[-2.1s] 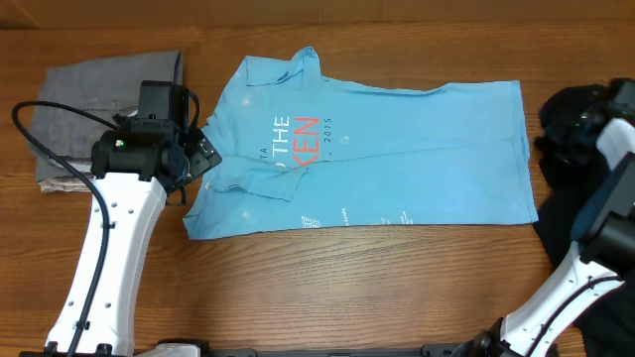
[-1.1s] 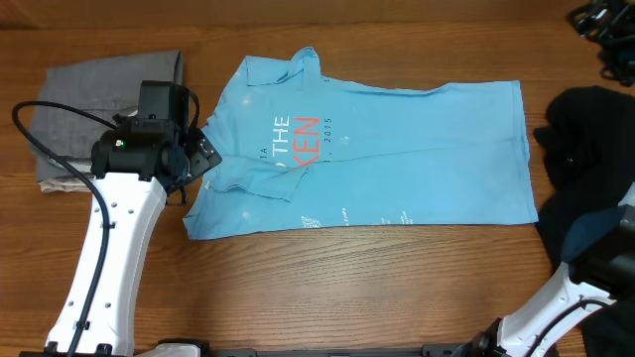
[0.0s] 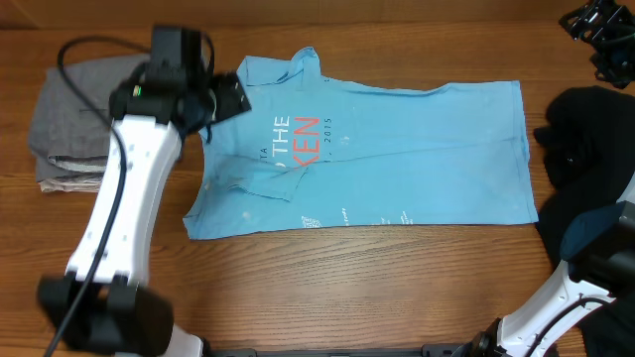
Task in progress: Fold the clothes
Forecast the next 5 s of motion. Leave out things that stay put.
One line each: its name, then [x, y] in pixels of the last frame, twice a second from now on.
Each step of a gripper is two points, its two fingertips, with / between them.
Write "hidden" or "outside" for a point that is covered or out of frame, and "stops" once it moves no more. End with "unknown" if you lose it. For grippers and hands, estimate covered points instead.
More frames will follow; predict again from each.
robot's left gripper: [209, 110]/[245, 94] [245, 54]/[273, 46] [248, 72]/[274, 65] [239, 72]/[261, 65] [240, 72]/[262, 66] [245, 74]/[267, 68] [246, 79]/[266, 73] [247, 75]/[265, 69] [249, 74]/[264, 70] [257, 71]/[257, 71] [257, 74]/[257, 74]

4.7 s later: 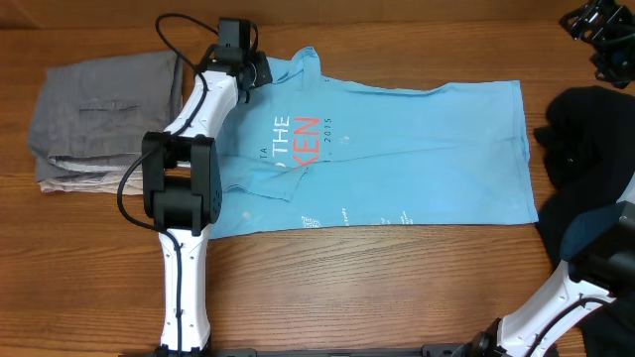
light blue T-shirt: [361, 155] [361, 155] [361, 155] [361, 155] [361, 155] [361, 155] [361, 155] [361, 155] [361, 160] [361, 167] [360, 175]
robot's left gripper: [257, 72]/[257, 72] [255, 75]/[255, 75] [252, 74]/[252, 74] [251, 73]/[252, 73] [250, 73]/[252, 73] [250, 74]/[252, 73] [251, 74]/[251, 74] [250, 70]/[250, 70] [243, 68]/[243, 68] [227, 78]/[227, 78] [221, 124]/[221, 124]
robot's right gripper: [563, 21]/[595, 55] [563, 21]/[595, 55] [560, 27]/[590, 57] [519, 62]/[553, 76] [508, 80]/[540, 84] [492, 83]/[520, 81] [501, 84]/[508, 84] [505, 84]/[505, 84] [499, 89]/[499, 89] [517, 87]/[517, 87] [530, 124]/[530, 124]

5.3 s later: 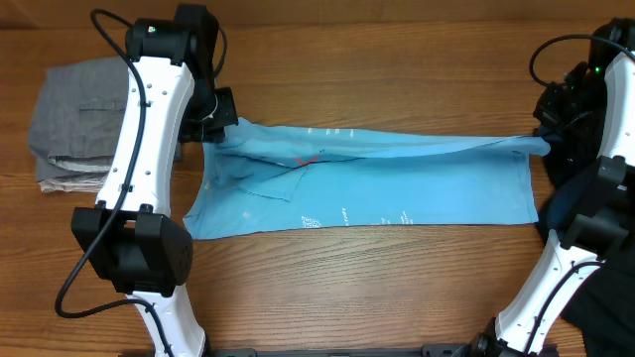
light blue T-shirt: [358, 180] [355, 184] [353, 186] [352, 186] [352, 186] [352, 186] [351, 184] [348, 179] [347, 158] [346, 150] [345, 149]
robot's left gripper: [218, 142]/[218, 142] [215, 170]/[215, 170] [223, 199]/[224, 199] [220, 214]/[220, 214] [199, 222]/[234, 214] [201, 167]/[233, 156] [237, 195]/[244, 193] [232, 186]/[240, 184] [232, 149]/[240, 146] [217, 132]/[226, 129] [205, 124]/[218, 119]
robot's right gripper: [536, 137]/[537, 137] [533, 162]/[533, 162] [531, 184]/[531, 184] [521, 200]/[522, 200] [518, 195]/[539, 209] [505, 143]/[531, 157] [487, 191]/[487, 191] [479, 189]/[479, 189] [476, 159]/[479, 161] [470, 149]/[488, 159] [508, 159]/[508, 159]

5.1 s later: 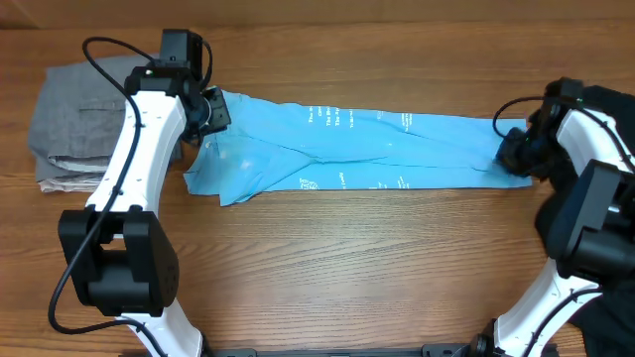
robot's left gripper: [205, 129]/[219, 124] [206, 135]/[218, 131] [166, 129]/[199, 111] [151, 135]/[194, 109] stops
robot's right gripper: [503, 172]/[503, 172] [500, 168]/[505, 171] [416, 107]/[430, 106] [351, 131]/[362, 125] [322, 166]/[332, 147] [326, 169]/[333, 153] [326, 167]/[332, 153] [327, 168]/[332, 155] [328, 159]/[328, 159] [326, 163]/[326, 163] [318, 171]/[318, 171]

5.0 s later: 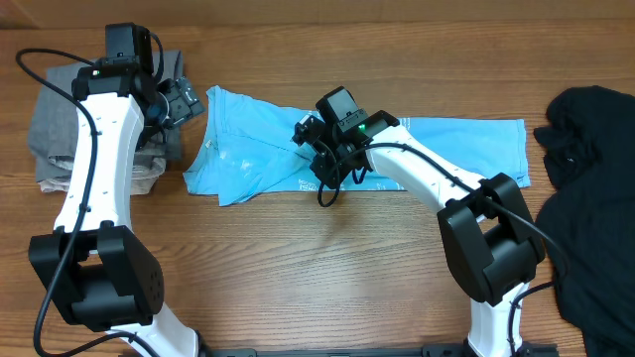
robot's right gripper: [318, 171]/[318, 171] [309, 183]/[324, 164] [261, 207]/[267, 178] [242, 207]/[245, 179] [237, 209]/[239, 187] [239, 211]/[240, 193] [239, 203]/[239, 202] [240, 199]/[240, 199] [244, 188]/[245, 188] [237, 176]/[237, 176] [251, 157]/[254, 152]

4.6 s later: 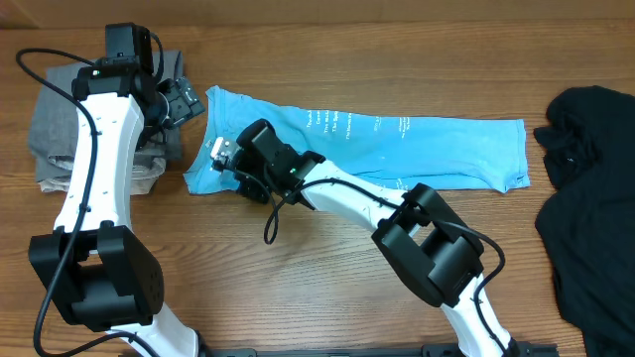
robot's right gripper: [240, 172]/[240, 172] [245, 164]/[256, 143] [261, 168]/[277, 151] [266, 193]/[266, 193] [257, 205]/[257, 205] [260, 204]/[261, 204] [260, 197]/[260, 197] [261, 181]/[261, 181] [268, 170]/[268, 170] [308, 140]/[318, 136] [508, 131]/[535, 143]

